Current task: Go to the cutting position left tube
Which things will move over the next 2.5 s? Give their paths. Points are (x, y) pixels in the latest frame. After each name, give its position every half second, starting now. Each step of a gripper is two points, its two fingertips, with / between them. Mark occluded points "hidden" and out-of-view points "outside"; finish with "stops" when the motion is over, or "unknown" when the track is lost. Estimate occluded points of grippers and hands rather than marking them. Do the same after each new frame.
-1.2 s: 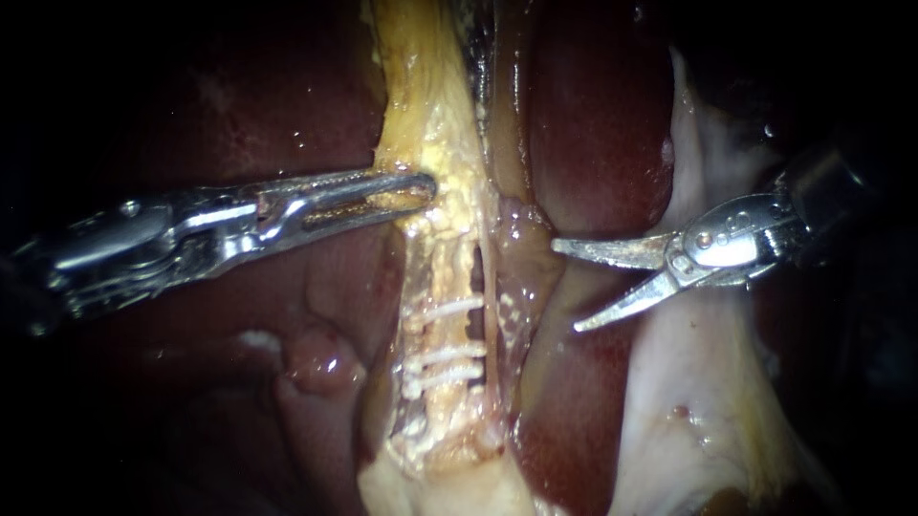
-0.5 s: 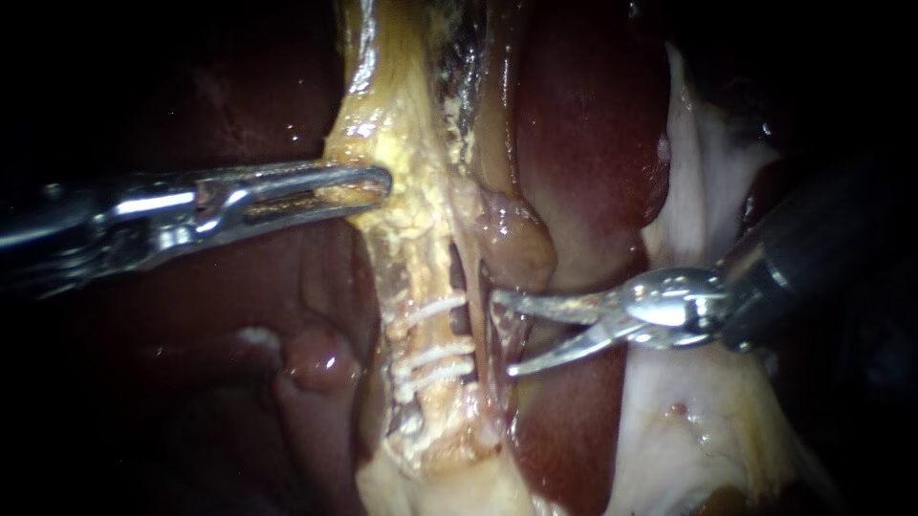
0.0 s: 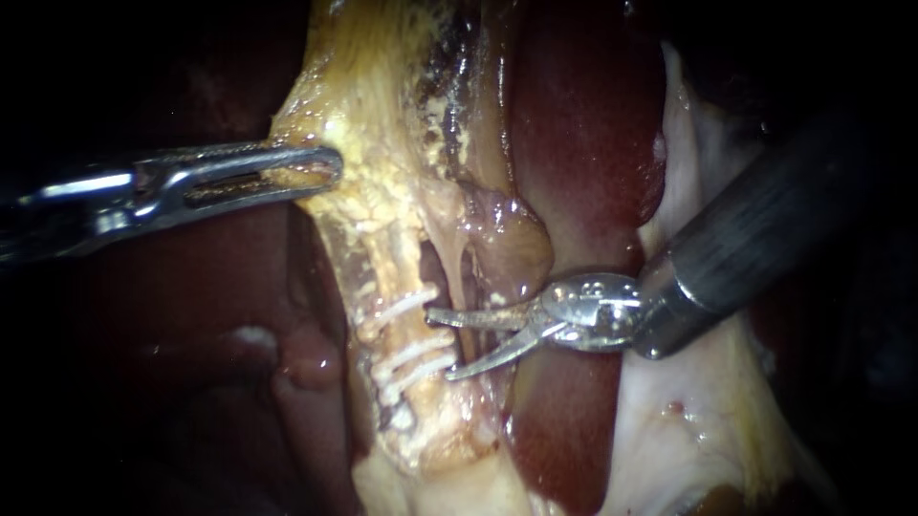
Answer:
right gripper (scissors): (429, 315)/(448, 377) (427, 302)/(439, 362) (420, 310)/(419, 365) (419, 328)/(409, 384) (409, 331)/(398, 384) (399, 341)/(383, 396)

